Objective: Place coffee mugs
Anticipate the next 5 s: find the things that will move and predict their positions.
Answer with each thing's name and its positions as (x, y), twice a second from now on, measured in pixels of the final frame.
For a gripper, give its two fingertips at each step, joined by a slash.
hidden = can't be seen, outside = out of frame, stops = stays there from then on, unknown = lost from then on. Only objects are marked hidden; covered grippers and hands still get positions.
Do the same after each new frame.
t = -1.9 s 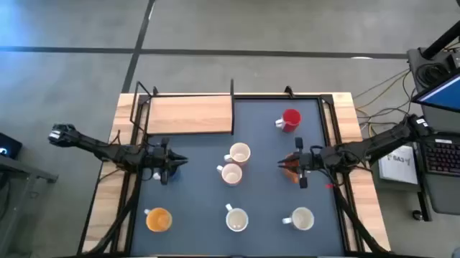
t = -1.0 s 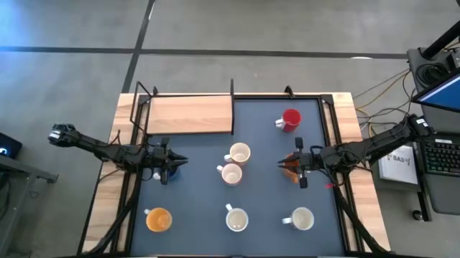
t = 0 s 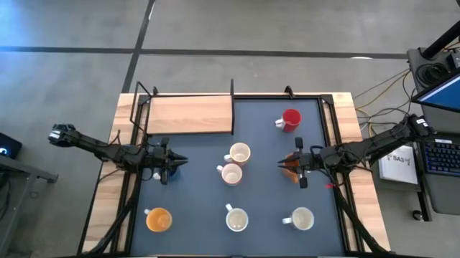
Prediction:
robot's left gripper: (188, 160)/(188, 161) (188, 160)/(188, 161) (188, 160)/(188, 161) (188, 159)/(188, 161) (187, 157)/(188, 159) (185, 146)/(185, 148) (187, 144)/(187, 145) (189, 148)/(190, 150) (182, 163)/(183, 164) (174, 170)/(175, 171) (173, 170)/(179, 175)

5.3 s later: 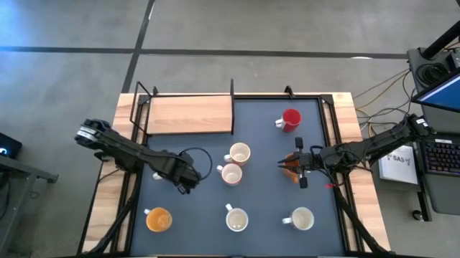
blue mug: (168, 171) hidden hidden (159, 118) (155, 111) (154, 106) (156, 103) (158, 101) (155, 99) stops
robot's left gripper: (175, 171)/(178, 176) (179, 164)/(180, 164) (175, 137)/(175, 137) (168, 126)/(168, 126) (163, 115)/(163, 116) (161, 110)/(161, 111) (163, 103)/(165, 104) (162, 103)/(165, 105) (158, 102)/(161, 105) stops

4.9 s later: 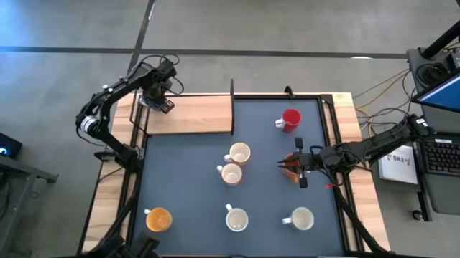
robot's left gripper: (154, 102)/(157, 105) (158, 105)/(160, 106) (159, 105)/(160, 106) (161, 102)/(162, 103) (157, 100)/(160, 102) (161, 110)/(165, 113) (169, 153)/(172, 157) (157, 190)/(162, 195) (161, 215)/(168, 221) (163, 220)/(168, 225) (167, 219)/(168, 221)

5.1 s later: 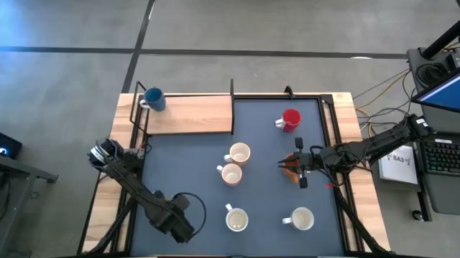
yellow mug: hidden (164, 176) (160, 138) (155, 125) (153, 120) stops
robot's left gripper: (168, 217)/(168, 217) (174, 181)/(174, 181) (168, 147)/(169, 147) (164, 129)/(165, 129) (160, 124)/(160, 125) (158, 120)/(160, 121) (160, 117)/(162, 118) (169, 107)/(171, 109) (197, 124)/(199, 126) (213, 156)/(213, 159) (219, 166)/(219, 169)

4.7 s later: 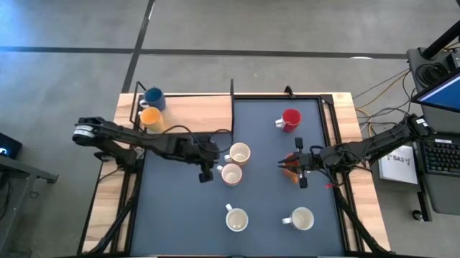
patterned mug with pink interior: (231, 174) (231, 174) (231, 174) (231, 174) (229, 174) (220, 162) (202, 138) (186, 118) (177, 105) (174, 101) (172, 100)
robot's left gripper: (218, 160)/(218, 162) (218, 175)/(217, 179) (225, 180)/(222, 187) (228, 181)/(226, 186) (228, 183)/(228, 184) (220, 175)/(220, 175) (205, 142)/(205, 142) (194, 119)/(194, 119) (188, 108)/(188, 108) (187, 105)/(187, 106) (185, 104)/(186, 106)

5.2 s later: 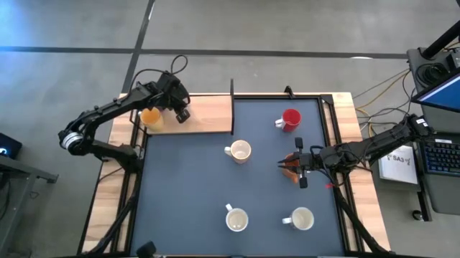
robot's left gripper: (186, 104)/(187, 106) (185, 107)/(186, 108) (180, 105)/(181, 106) (178, 105)/(178, 106) (180, 106)/(180, 107) (178, 104)/(180, 107) (178, 97)/(180, 100) (196, 117)/(197, 120) (204, 148)/(205, 151) (216, 171)/(216, 175) (217, 180)/(217, 184)
robot's right gripper: (278, 166)/(278, 164) (278, 166)/(278, 164) (278, 166)/(278, 164) (278, 166)/(278, 164) (278, 166)/(278, 164) (278, 166)/(278, 164) (278, 166)/(278, 164) (278, 166)/(278, 164) (278, 165)/(277, 162) (276, 161)/(276, 159) (287, 152)/(288, 151)

